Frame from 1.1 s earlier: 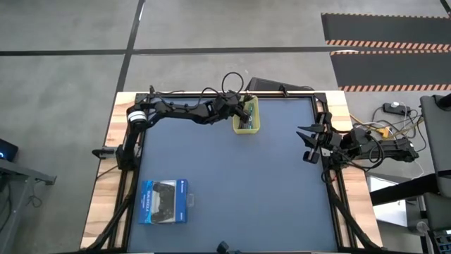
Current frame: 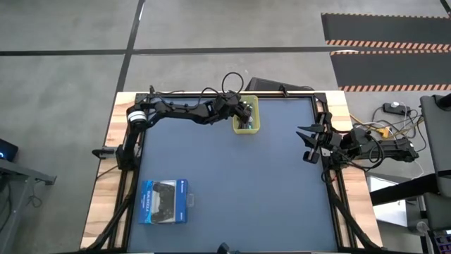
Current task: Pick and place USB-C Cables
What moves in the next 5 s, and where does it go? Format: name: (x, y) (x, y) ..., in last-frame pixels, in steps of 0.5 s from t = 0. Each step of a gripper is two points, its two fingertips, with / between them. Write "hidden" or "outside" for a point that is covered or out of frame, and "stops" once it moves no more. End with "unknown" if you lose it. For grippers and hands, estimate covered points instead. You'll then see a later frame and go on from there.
robot's left gripper: (242, 103)/(245, 105) (249, 115)/(250, 119) (212, 151)/(212, 155) (180, 146)/(180, 146) (176, 146)/(176, 146) (179, 151)/(179, 151) stops

